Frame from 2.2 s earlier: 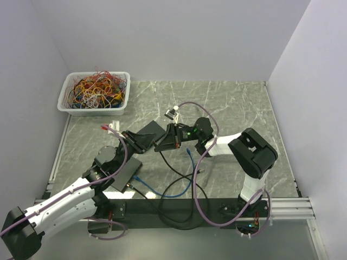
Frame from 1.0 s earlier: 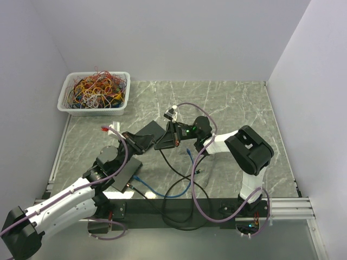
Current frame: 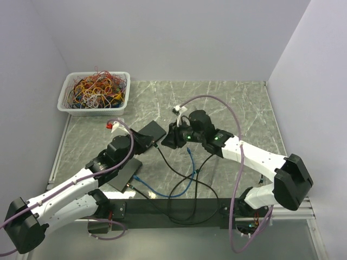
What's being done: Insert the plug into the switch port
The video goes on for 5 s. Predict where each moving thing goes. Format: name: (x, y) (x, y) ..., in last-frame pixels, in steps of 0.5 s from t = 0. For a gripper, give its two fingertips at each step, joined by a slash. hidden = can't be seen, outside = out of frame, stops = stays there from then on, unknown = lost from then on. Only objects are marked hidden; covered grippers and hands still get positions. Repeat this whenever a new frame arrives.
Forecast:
robot's left gripper: (152, 137)/(152, 136) (152, 137)/(152, 136) (151, 137)/(152, 136) (151, 137)/(152, 136) (151, 137)/(152, 136) (151, 137)/(152, 136) (151, 137)/(152, 137) (149, 140)/(154, 136) (132, 136)/(140, 130) (129, 133)/(136, 127) (135, 136)/(140, 131)
robot's right gripper: (161, 143)/(165, 141) (155, 146)/(159, 143) (153, 146)/(156, 144) (153, 149)/(156, 146) (153, 146)/(157, 144) (154, 146)/(156, 144) (154, 147)/(155, 145) (155, 146)/(156, 145) (164, 155)/(165, 154) (159, 151)/(161, 150) (158, 151)/(159, 150)

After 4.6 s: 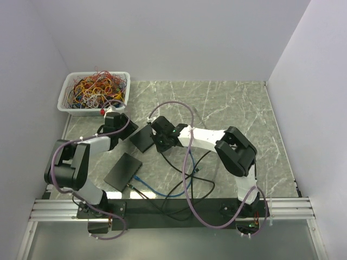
black network switch: (145, 137) (145, 139) (145, 139) (144, 138) (144, 138) (144, 137) (144, 137) (146, 137) (150, 140) (154, 144) (155, 147)
robot's left gripper: (131, 131)/(137, 126) (135, 137)/(140, 132) (135, 136)/(141, 132) (136, 133)/(142, 129) (137, 133)/(142, 129) (137, 132)/(142, 129) (139, 131)/(145, 128) (145, 129)/(150, 127) (147, 133)/(153, 132) (152, 137)/(158, 136) (152, 140)/(158, 138)
robot's right gripper: (158, 151)/(160, 150) (158, 151)/(159, 150) (158, 151)/(159, 150) (156, 149)/(158, 148) (157, 150)/(158, 149) (155, 149)/(156, 148) (156, 149)/(157, 149) (157, 149)/(158, 148) (162, 150)/(163, 149) (165, 154)/(166, 154) (166, 155)/(167, 154)

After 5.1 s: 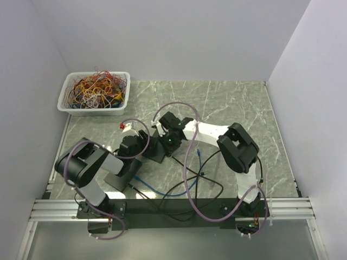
gray ethernet cable: (211, 147) (211, 147) (211, 147) (211, 147) (211, 147) (211, 149) (204, 159) (195, 158) (189, 162) (187, 164) (186, 166)
robot's left gripper: (151, 141)/(157, 139) (145, 145)/(153, 142) (144, 146)/(151, 142) (143, 144)/(150, 141) (142, 150)/(149, 147) (144, 149)/(150, 146) (145, 147)/(152, 144) (145, 133)/(150, 132) (145, 134)/(149, 134) (149, 136)/(153, 136) (143, 134)/(148, 136)
robot's right gripper: (166, 155)/(167, 154) (164, 154)/(173, 146) (158, 144)/(169, 136) (181, 121)/(196, 120) (188, 112)/(201, 113) (196, 114)/(196, 114) (194, 114)/(194, 114) (170, 133)/(170, 133) (162, 141)/(162, 141) (161, 143)/(161, 143) (158, 150)/(158, 150)

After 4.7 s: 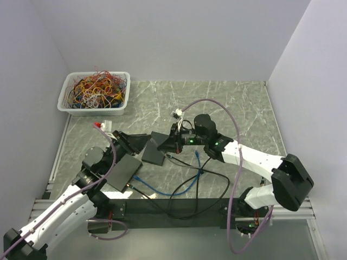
robot's left gripper: (146, 134)/(151, 135) (144, 135)/(148, 136) (144, 134)/(148, 136) (146, 134)/(149, 136) (146, 134)/(149, 136) (148, 136)/(148, 136) (144, 132)/(144, 132) stops
robot's right gripper: (158, 148)/(158, 148) (157, 152)/(157, 152) (157, 153)/(157, 153) (154, 153)/(154, 153) (153, 150)/(153, 150) (152, 150)/(152, 150) (152, 135)/(154, 132) (151, 143)/(154, 139) (147, 144)/(151, 140) (145, 145)/(148, 142) (146, 146)/(147, 144)

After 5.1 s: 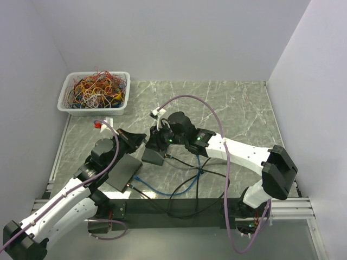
gray ethernet cable: (183, 164) (183, 164) (183, 164) (191, 164) (206, 167) (206, 170) (204, 168) stops
robot's left gripper: (144, 134)/(145, 134) (145, 134)/(145, 134) (145, 134)/(145, 134) (145, 134)/(147, 133) (133, 137)/(147, 130) (140, 137)/(151, 134) (149, 134)/(158, 132) (152, 136)/(160, 133) (153, 135)/(160, 133) (153, 135)/(161, 133) (156, 134)/(163, 134)
robot's right gripper: (146, 146)/(148, 144) (146, 146)/(148, 143) (146, 145)/(147, 144) (148, 144)/(149, 143) (177, 144)/(178, 143) (179, 149)/(181, 149) (175, 152)/(176, 152) stops

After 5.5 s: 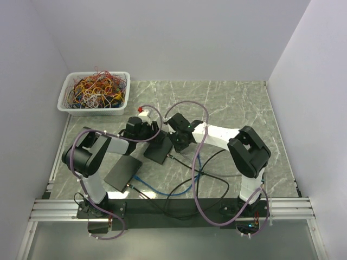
black network switch: (159, 147) (160, 146) (164, 143) (167, 147) (168, 147) (168, 145) (169, 139) (172, 129) (174, 122) (175, 118) (176, 119)
black ethernet cable: (187, 191) (187, 191) (187, 191) (187, 194) (188, 194) (188, 193) (187, 190) (187, 184) (189, 174) (191, 169) (191, 171)
gray ethernet cable: (208, 170) (209, 171) (212, 172) (215, 173) (217, 173) (216, 171) (213, 168) (212, 159) (219, 146) (224, 138) (227, 139)
blue ethernet cable: (176, 180) (176, 180) (176, 181) (178, 183) (178, 183) (178, 182) (178, 182) (178, 180) (179, 169) (180, 162) (180, 162)
black cable with teal-banded plugs: (210, 178) (210, 178) (210, 179) (210, 183) (211, 183) (211, 183) (211, 183) (211, 180) (213, 167) (215, 158) (214, 159)
robot's left gripper: (158, 134)/(165, 135) (160, 134)/(167, 136) (168, 130)/(174, 133) (171, 135)/(176, 138) (169, 137)/(174, 139) (169, 134)/(174, 136) (170, 128)/(176, 130) (174, 119)/(181, 120) (170, 107)/(181, 108) (169, 113)/(181, 113) (155, 104)/(170, 103)
robot's right gripper: (177, 150)/(178, 150) (177, 151)/(178, 150) (182, 148)/(183, 147) (185, 151)/(187, 150) (187, 149)/(188, 149) (184, 148)/(185, 147) (184, 143)/(185, 142) (188, 133)/(189, 132) (187, 114)/(189, 113) (178, 92)/(187, 91) (187, 103)/(197, 102)

